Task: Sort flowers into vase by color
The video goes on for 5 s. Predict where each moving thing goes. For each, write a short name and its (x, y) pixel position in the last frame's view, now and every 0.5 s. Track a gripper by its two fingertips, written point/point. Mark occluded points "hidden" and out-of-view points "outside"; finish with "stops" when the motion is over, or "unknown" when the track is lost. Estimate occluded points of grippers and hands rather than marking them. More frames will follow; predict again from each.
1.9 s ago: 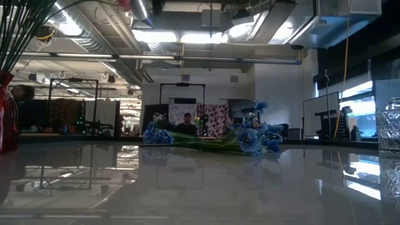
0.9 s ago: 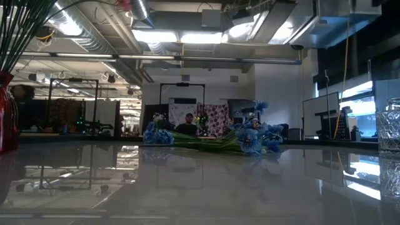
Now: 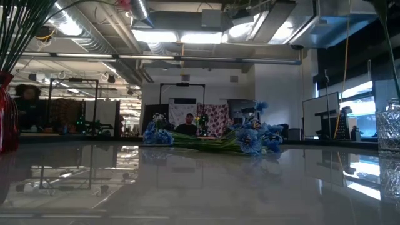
white tulip: (388, 39) (385, 49) (378, 53) (371, 57) (364, 60) (364, 60) (364, 60) (362, 62) (361, 63) (361, 63) (364, 60)
robot's right gripper: outside (389, 6)/(381, 15) outside/(395, 24) outside outside (260, 50)/(268, 55) (263, 100)/(269, 101) (254, 130)/(256, 131) (253, 144)/(254, 144) (260, 145)/(260, 145) (277, 125)/(277, 125)

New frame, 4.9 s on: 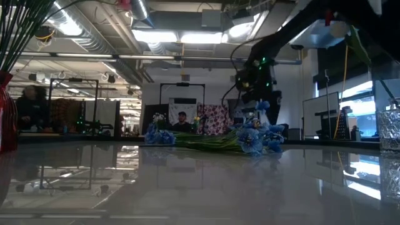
tulip with green leaves: (211, 138) (222, 131) (257, 139) (292, 147) (306, 151) (306, 151) (306, 151) (306, 151) (338, 150) (351, 149) (351, 149)
bunch of blue flowers: (245, 136) (245, 136) (245, 136) (245, 136) (245, 136) (245, 136) (245, 136) (245, 136) (294, 138) (314, 139) (313, 139)
blue flower sprig: (172, 137) (182, 137) (184, 138) stops
robot's right gripper: (275, 129)/(275, 129) (288, 98)/(289, 98) (291, 32)/(291, 32) outside outside outside (335, 133)/(343, 134) (358, 165)/(358, 164) outside outside (356, 145)/(358, 148)

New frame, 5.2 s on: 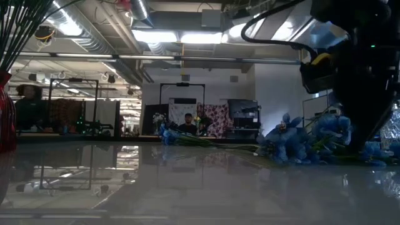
tulip with green leaves: (351, 149) (345, 129) (336, 33) hidden hidden (208, 15) (201, 16) (191, 17) (178, 15) (168, 13) hidden
robot's right gripper: (357, 151)/(359, 155) (355, 150)/(355, 150) (312, 21)/(312, 21) outside outside outside outside outside outside outside outside

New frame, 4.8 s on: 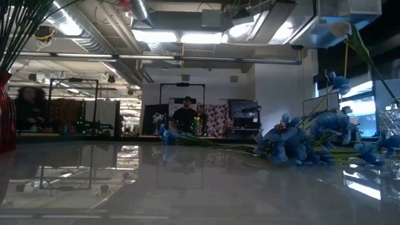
tulip with green leaves: hidden (369, 32) (384, 32) (384, 43) (386, 43) (385, 35) (382, 32) (388, 32) (382, 37) (376, 41) (376, 41)
robot's right gripper: outside outside outside outside outside outside outside/(372, 5) outside/(375, 4) outside/(384, 22) outside outside

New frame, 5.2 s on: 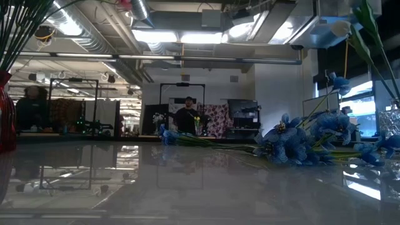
red glass vase with flowers: (7, 114) (7, 114) (7, 114) (7, 114) (7, 114) (7, 114) (7, 114) (8, 114) (15, 115) (21, 115) (27, 116)
robot's left gripper: outside outside outside outside outside outside outside outside outside outside outside/(0, 125)

